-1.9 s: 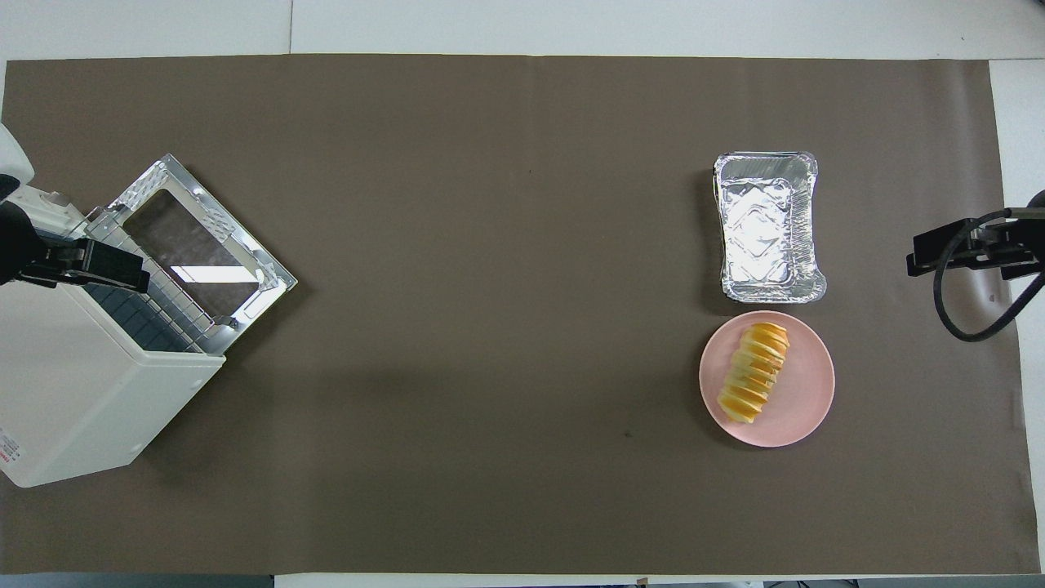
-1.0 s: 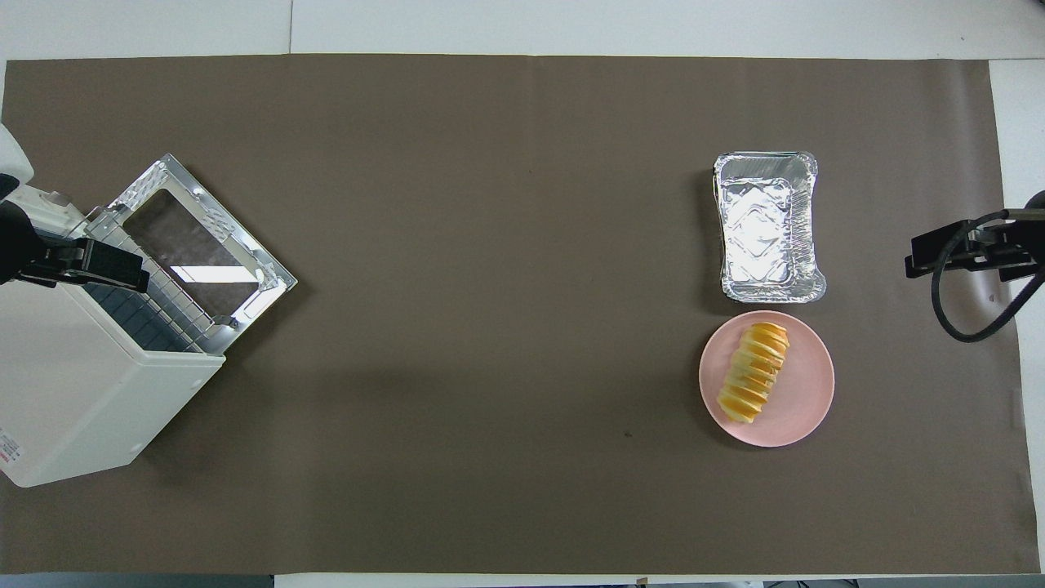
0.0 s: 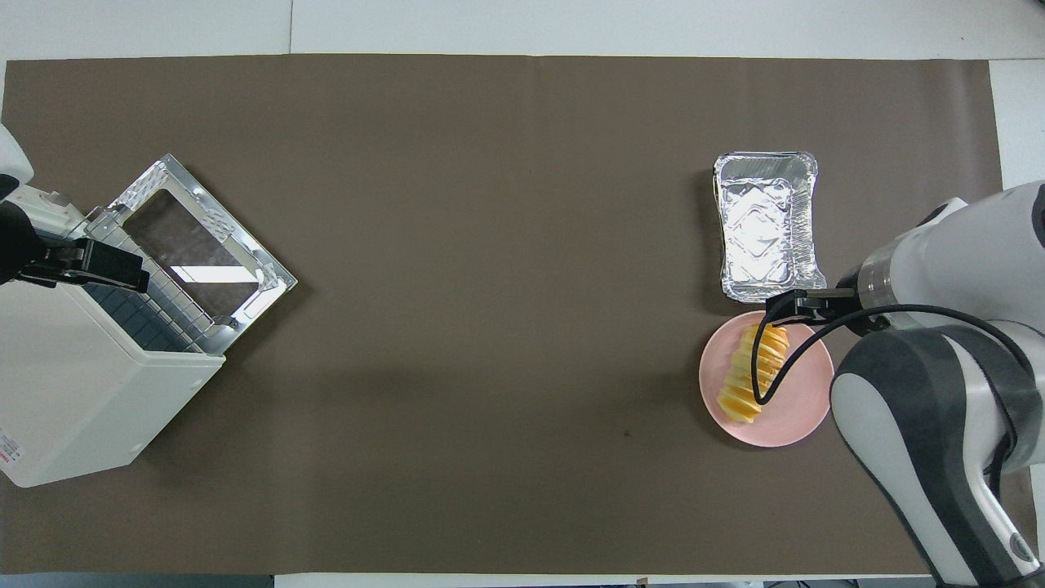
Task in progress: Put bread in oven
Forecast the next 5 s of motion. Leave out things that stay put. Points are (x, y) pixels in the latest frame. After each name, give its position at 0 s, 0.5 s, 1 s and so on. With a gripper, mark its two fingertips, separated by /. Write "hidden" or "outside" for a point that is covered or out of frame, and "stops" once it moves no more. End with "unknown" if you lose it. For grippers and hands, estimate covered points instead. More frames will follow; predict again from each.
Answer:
ridged golden bread roll: (754, 372) (754, 372) (754, 372) (754, 372) (754, 372) (772, 351) (822, 287) (781, 230) (758, 242) (750, 247) (749, 248)
robot's right gripper: (849, 322)/(775, 318) (792, 346)/(727, 330) (786, 365)/(728, 344) (787, 376)/(732, 353) (766, 371)/(735, 359) (765, 362)/(754, 358) (832, 278)/(824, 277) (782, 224)/(774, 224) (760, 237)/(754, 237) (786, 236)/(740, 236) (853, 225)/(795, 231)

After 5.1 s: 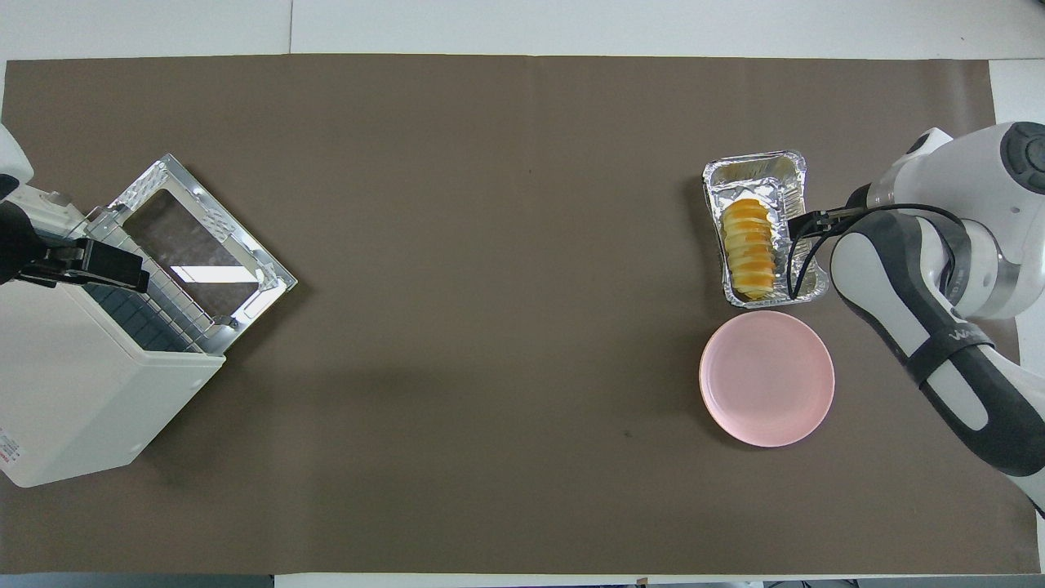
ridged golden bread roll: (749, 248) (749, 248) (735, 230) (610, 216) (490, 252) stops
aluminium foil tray: (763, 229) (763, 229) (746, 210) (623, 195) (501, 234) stops
robot's left gripper: (136, 280)/(50, 276) (136, 280)/(50, 276) (137, 280)/(50, 276) (137, 280)/(50, 276) (136, 280)/(50, 276) (136, 280)/(50, 276) (136, 280)/(50, 276) (137, 281)/(50, 276) (179, 271)/(93, 267) (400, 213)/(324, 226) (545, 233)/(480, 245)
robot's right gripper: (850, 227)/(793, 233) (828, 241)/(793, 245) (797, 220)/(796, 220) (659, 211)/(658, 211) (544, 254)/(543, 254) (539, 257)/(538, 257) (548, 263)/(532, 259) (630, 239)/(568, 230) (824, 242)/(745, 236) (928, 263)/(843, 258) (974, 253)/(886, 245)

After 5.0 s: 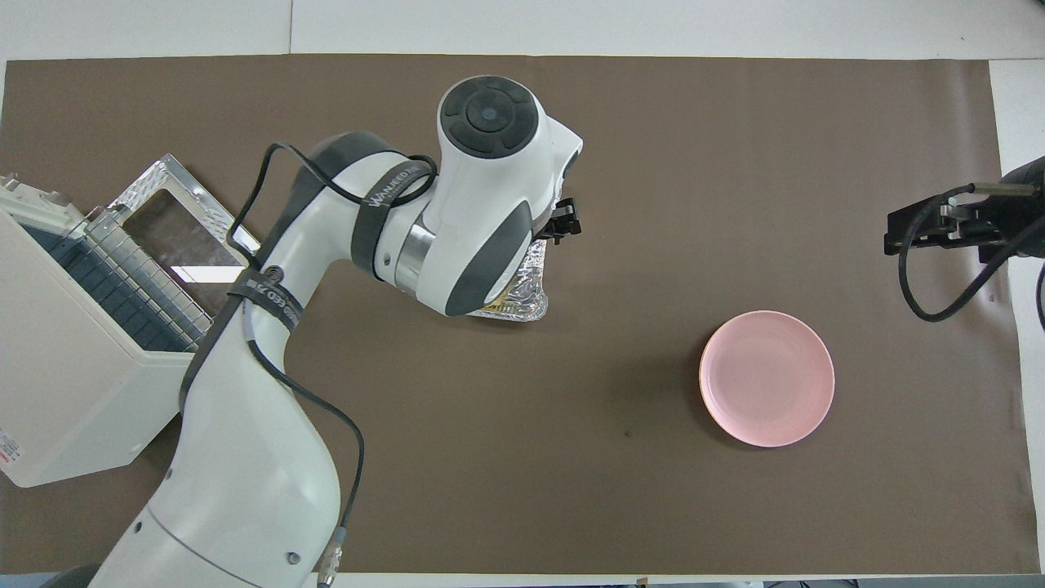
ridged golden bread roll: (493, 258) hidden (493, 258) (493, 258) (493, 258) hidden (378, 235) (251, 233) (201, 249) (156, 264) (130, 277)
aluminium foil tray: (503, 242) (503, 242) (503, 242) (503, 242) (502, 243) (476, 238) (380, 215) (252, 212) (197, 229) (149, 247) (126, 260)
robot's left gripper: (545, 233)/(480, 245) (573, 244)/(514, 257) (574, 256)/(522, 267) (567, 266)/(525, 275) (553, 273)/(541, 275) (539, 267)/(537, 268) (429, 218)/(428, 218) (306, 202)/(305, 203) (254, 219)/(253, 220) (211, 226)/(210, 227) (184, 241)/(183, 242)

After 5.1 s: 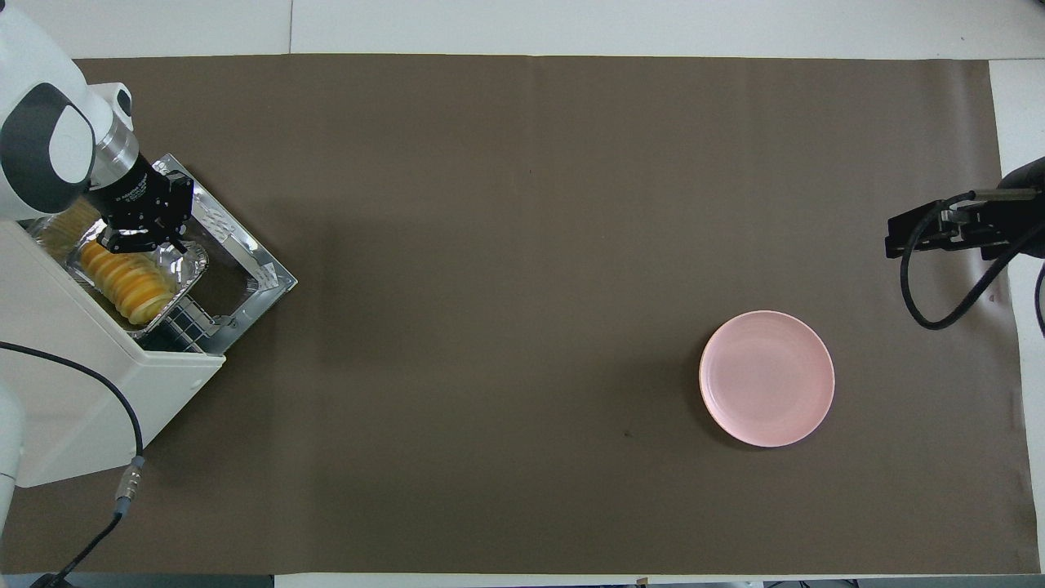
ridged golden bread roll: (124, 281) (116, 293) (112, 302) stops
aluminium foil tray: (122, 263) (113, 273) (109, 279) stops
robot's left gripper: (179, 244)/(178, 245) (169, 262)/(168, 262) (161, 271)/(160, 272) (160, 280)/(159, 281) (174, 269)/(149, 289) (182, 234)/(123, 276) (178, 213)/(107, 247) (135, 235)/(49, 255) (95, 272)/(4, 283) (90, 294)/outside (108, 291)/(20, 294)

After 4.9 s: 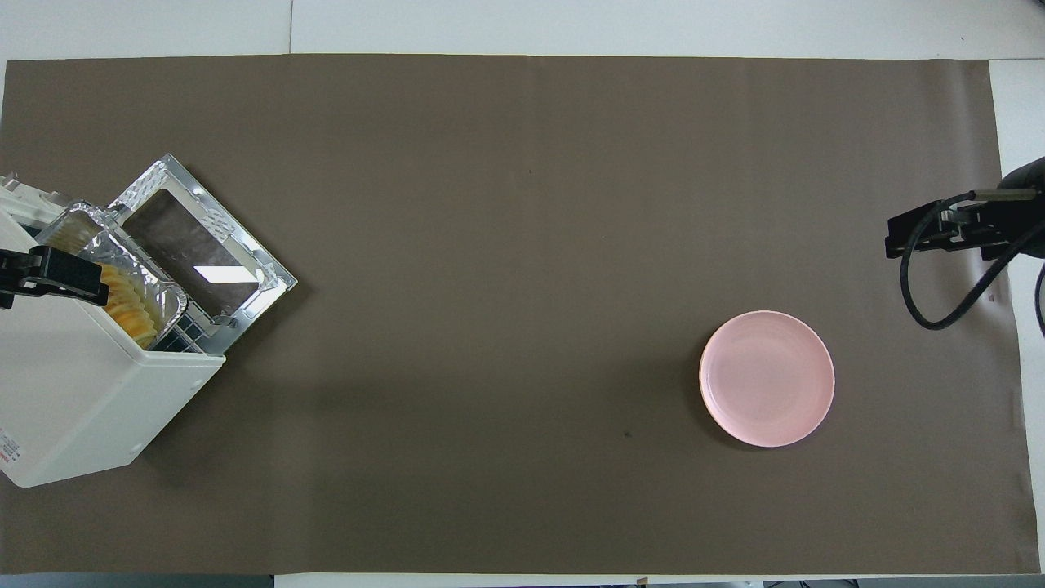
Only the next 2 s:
robot's left gripper: (96, 294)/(5, 297) (126, 279)/(41, 279) (126, 265)/(41, 263) (135, 261)/(50, 258) (135, 259)/(50, 257)

